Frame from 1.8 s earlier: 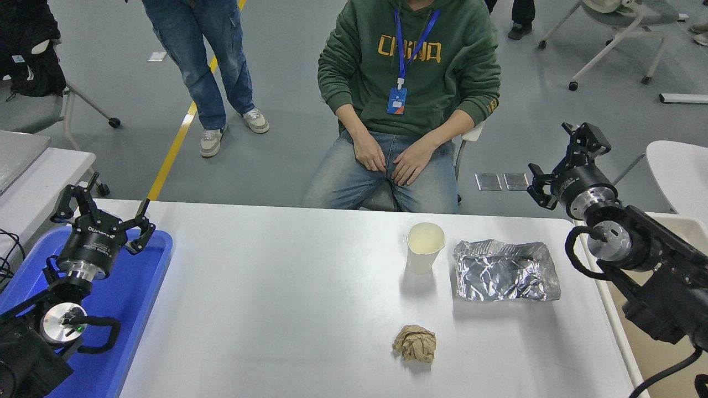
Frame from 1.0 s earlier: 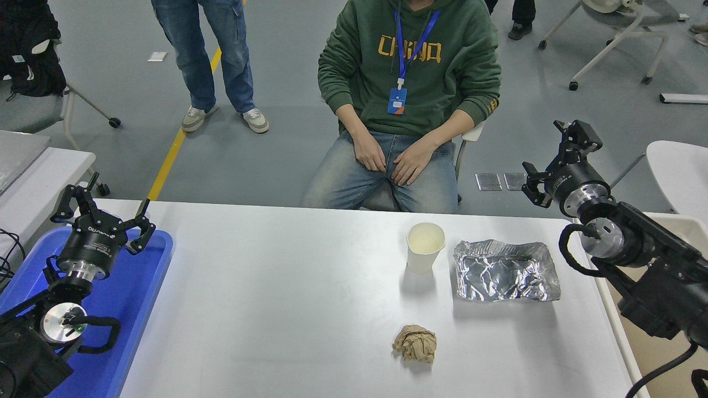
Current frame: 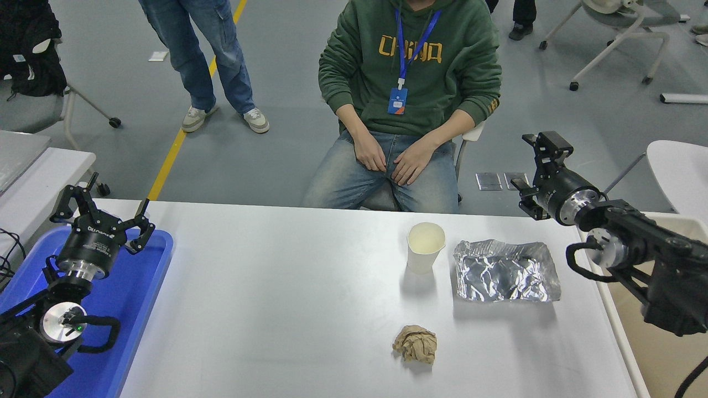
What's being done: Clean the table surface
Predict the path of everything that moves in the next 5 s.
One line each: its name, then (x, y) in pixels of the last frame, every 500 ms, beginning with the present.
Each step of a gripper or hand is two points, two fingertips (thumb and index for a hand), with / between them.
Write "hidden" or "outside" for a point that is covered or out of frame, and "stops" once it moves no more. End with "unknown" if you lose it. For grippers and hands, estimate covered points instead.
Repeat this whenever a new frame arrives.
white paper cup: (424, 248) (424, 248) (424, 248) (424, 248) (424, 248) (424, 248) (426, 249) (446, 233) (528, 203) (649, 136) (684, 145)
robot's right gripper: (526, 135)/(515, 175) (479, 165)/(499, 192) (431, 227)/(464, 230) (421, 243)/(456, 241) (418, 244)/(454, 241) (415, 246)/(442, 244) (434, 250)/(434, 250) (452, 235)/(452, 235) (529, 207)/(529, 207) (657, 139)/(657, 139) (703, 147)/(703, 147)

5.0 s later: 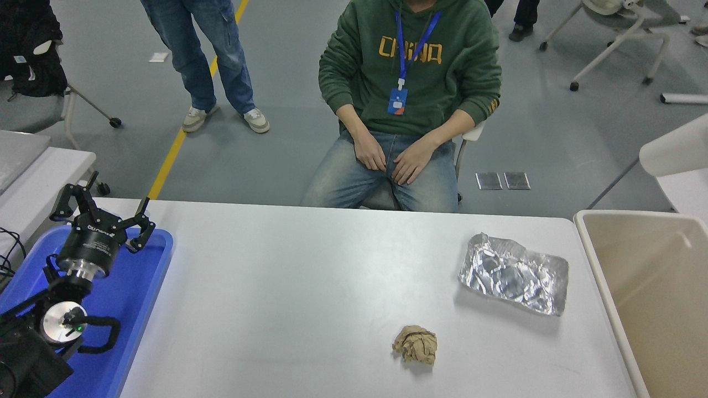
white paper cup: (685, 145) hidden (705, 275) (685, 291) (657, 309) (642, 316) hidden hidden hidden hidden hidden
left hand: (385, 161)/(384, 170) (385, 162)/(384, 171) (385, 163)/(384, 171) (389, 154)/(384, 167) (393, 152)/(385, 164) (393, 150)/(386, 162) (394, 145)/(386, 159) (392, 144)/(384, 156) (386, 159)/(386, 171) stops
right hand: (394, 161)/(393, 178) (394, 162)/(393, 179) (394, 163)/(393, 179) (392, 154)/(388, 171) (394, 147)/(387, 168) (397, 144)/(388, 169) (395, 141)/(384, 164) (393, 137)/(382, 158) (390, 152)/(387, 166) stops
robot's right gripper: (704, 148)/(704, 148) outside outside (702, 296)/(702, 296) (657, 306)/(669, 317) (653, 289)/(689, 327) (689, 249)/outside (629, 185)/(635, 226) (537, 157)/(518, 197) (487, 175)/(459, 208) (481, 178)/(452, 210)

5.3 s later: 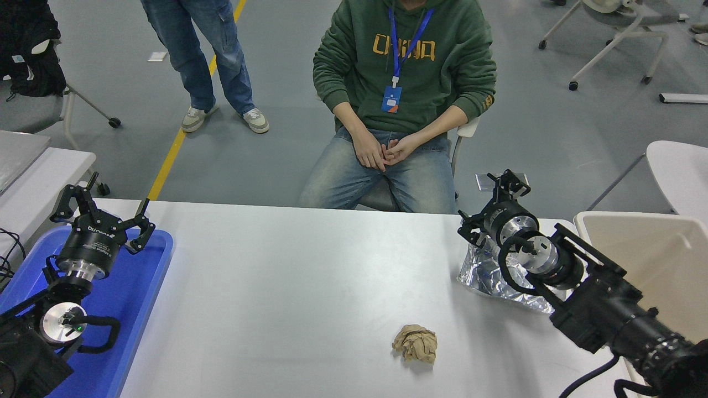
aluminum foil tray: (513, 274) (513, 274) (513, 274) (513, 274) (513, 274) (513, 274) (515, 277) (530, 272) (596, 240) (666, 202) (690, 184)
robot's right gripper: (502, 169)/(475, 203) (551, 158)/(541, 200) (539, 214)/(570, 236) (544, 268)/(584, 276) (549, 283)/(589, 290) (548, 292)/(559, 294) (551, 295)/(551, 295) (561, 289)/(561, 289) (630, 265)/(630, 265) outside outside

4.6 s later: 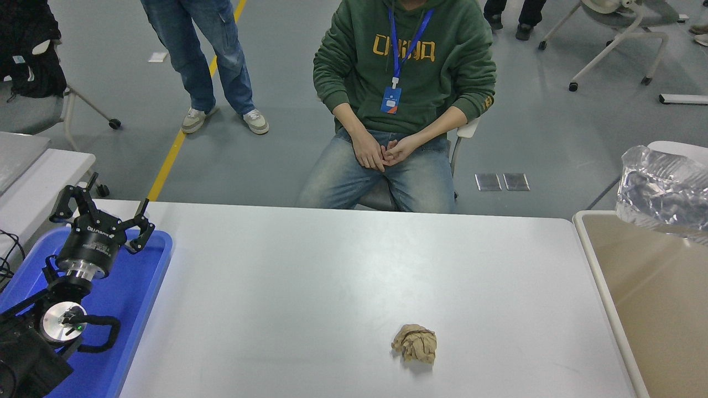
aluminum foil tray: (677, 195) (693, 180) (696, 185) (687, 217) (664, 254) (652, 269) hidden hidden hidden hidden hidden
robot's right gripper: outside outside outside outside (704, 291)/(704, 291) (678, 308)/(678, 308) (671, 288)/(703, 329) (683, 248)/(707, 290) (591, 188)/(586, 229) (513, 182)/(487, 217) (498, 182)/(466, 211)

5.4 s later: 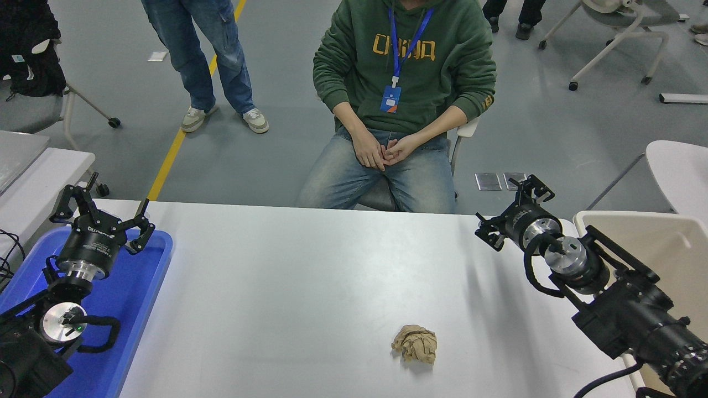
crumpled brown paper ball: (415, 344) (415, 344) (415, 344) (415, 344) (415, 344) (415, 344) (415, 344) (413, 344) (410, 344) (418, 344) (436, 331)
robot's right gripper: (514, 179)/(483, 211) (503, 185)/(503, 225) (487, 240)/(514, 263) (461, 300)/(494, 311) (420, 330)/(454, 336) (404, 340)/(438, 342) (398, 342)/(432, 340) (395, 345)/(424, 341) (400, 344)/(420, 339) (417, 346)/(417, 346) (432, 336)/(432, 336)

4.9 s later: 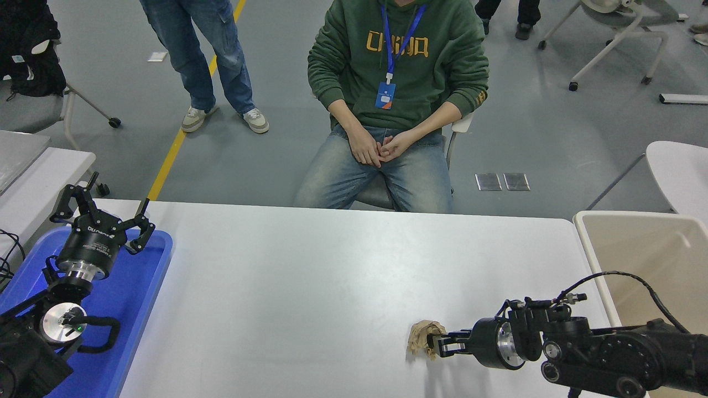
crumpled brown paper ball: (427, 339) (474, 298) (574, 242) (622, 208) (650, 191) (669, 204) (686, 252) (680, 277) (663, 289) hidden hidden
robot's right gripper: (428, 341)/(428, 341) (472, 303)/(472, 303) (569, 247)/(569, 247) (626, 203)/(626, 203) (653, 190)/(653, 190) (673, 200)/(673, 200) (691, 253)/(691, 253) (678, 281)/(678, 281) (651, 273)/(678, 312) (657, 254)/(683, 293) (654, 193)/(666, 232)

